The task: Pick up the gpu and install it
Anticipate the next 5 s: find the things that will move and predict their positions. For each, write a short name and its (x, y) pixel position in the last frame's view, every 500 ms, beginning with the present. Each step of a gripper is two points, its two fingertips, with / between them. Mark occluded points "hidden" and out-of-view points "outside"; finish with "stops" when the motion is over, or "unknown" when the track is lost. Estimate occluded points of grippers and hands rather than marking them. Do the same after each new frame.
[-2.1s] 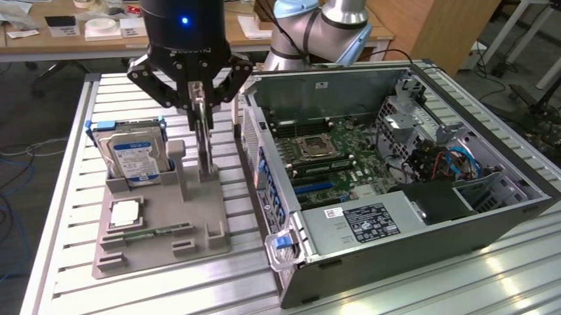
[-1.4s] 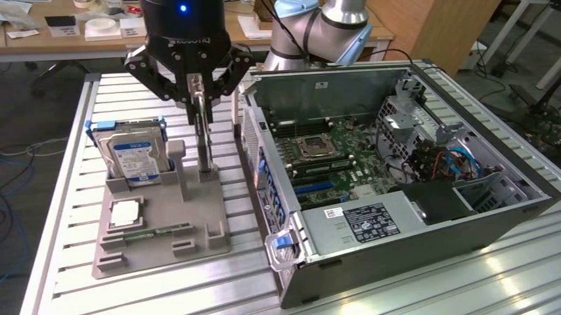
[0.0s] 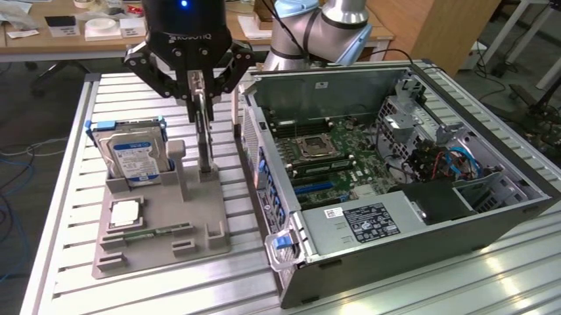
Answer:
graphics card with metal bracket: (202, 120) (206, 119) (212, 118) (219, 117) (238, 115) (257, 113) (274, 111) (283, 111) (290, 110) (294, 110) (298, 109)
gripper: (208, 118)/(194, 119) (212, 117)/(198, 118) (218, 116)/(204, 118) (225, 116)/(211, 117) (233, 115)/(220, 116) (261, 111)/(249, 112) (277, 109)/(265, 110) (285, 109)/(273, 110) (292, 108)/(280, 109) (297, 107)/(285, 108) (301, 107)/(289, 108)

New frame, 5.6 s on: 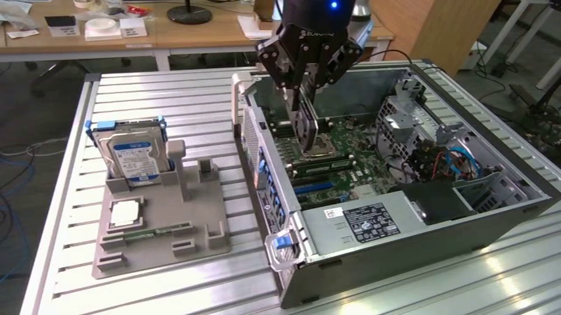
graphics card with metal bracket: (302, 108) (308, 108) (315, 107) (323, 106) (330, 105) (336, 104) (343, 103) (349, 102) (355, 101) (360, 100) (363, 100)
gripper: (304, 106)/(293, 107) (308, 106)/(297, 107) (315, 105)/(304, 106) (322, 104)/(311, 105) (330, 104)/(319, 105) (337, 103)/(326, 104) (344, 102)/(333, 103) (351, 102)/(341, 102) (357, 101)/(347, 102) (362, 100)/(352, 101) (367, 100)/(357, 101)

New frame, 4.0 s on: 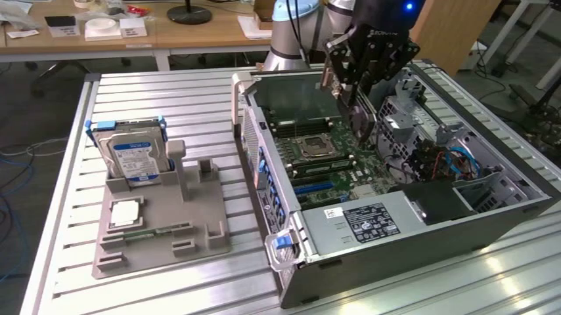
graphics card with metal bracket: (355, 101) (360, 100) (363, 100) (365, 100) (370, 99) (377, 98) (386, 96) (396, 95) (403, 93) (408, 93) (413, 92)
gripper: (357, 101)/(347, 102) (362, 100)/(352, 101) (367, 100)/(357, 101) (367, 100)/(357, 101) (371, 99)/(361, 100) (381, 99)/(371, 99) (391, 98)/(382, 98) (402, 97)/(392, 97) (411, 96)/(402, 97) (419, 95)/(410, 96) (424, 94)/(416, 95)

